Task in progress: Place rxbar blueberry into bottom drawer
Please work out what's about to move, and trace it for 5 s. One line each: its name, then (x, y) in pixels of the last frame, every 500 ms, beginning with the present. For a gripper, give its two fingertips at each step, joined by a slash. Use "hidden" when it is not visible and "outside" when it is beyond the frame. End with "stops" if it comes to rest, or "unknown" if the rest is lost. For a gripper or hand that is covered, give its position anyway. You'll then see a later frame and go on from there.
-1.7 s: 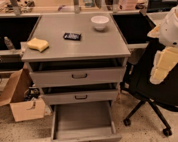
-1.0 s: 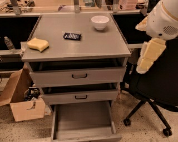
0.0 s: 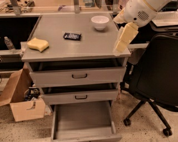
dark blue rxbar blueberry snack bar: (72, 36) (72, 36) (72, 36) (72, 36) (72, 36) (72, 36) (72, 36) (72, 36) (72, 37) (73, 36) (75, 34)
white gripper with yellow padded fingers: (117, 53)/(114, 20) (98, 46)/(99, 19) (82, 39)/(90, 17) (77, 38)/(87, 16) (73, 38)/(86, 20) (71, 40)/(86, 25) (68, 41)/(83, 28) (68, 41)/(81, 29) (68, 39)/(78, 31) (69, 37)/(76, 31) (71, 34)/(75, 30)

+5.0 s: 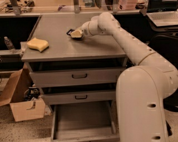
dark blue rxbar blueberry snack bar: (75, 34) (76, 31) (77, 27) (77, 26) (76, 35) (75, 44) (74, 51) (73, 68) (73, 90) (72, 94) (66, 107)
white gripper with yellow padded fingers: (71, 34)/(75, 30) (72, 32)/(77, 26) (74, 29)/(79, 23) (74, 29)/(79, 21) (73, 38)/(78, 29) (71, 48)/(76, 38) (70, 55)/(75, 45) (69, 73)/(72, 62) (69, 95)/(72, 84) (68, 98)/(71, 88) (62, 112)/(65, 102)

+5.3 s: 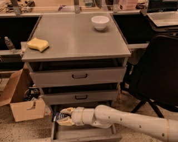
dark blue rxbar blueberry snack bar: (61, 118) (58, 122) (55, 126) (60, 123) (65, 120) (66, 121) (66, 122) (66, 122) (66, 122) (66, 123) (67, 125)
white gripper with yellow padded fingers: (57, 121)/(61, 112) (55, 126)/(58, 116) (52, 130)/(56, 121) (56, 126)/(60, 118) (60, 123)/(64, 116) (62, 124)/(66, 118) (63, 124)/(67, 119) (63, 124)/(67, 119) (63, 124)/(67, 119) (63, 124)/(67, 119) (61, 127)/(70, 117)

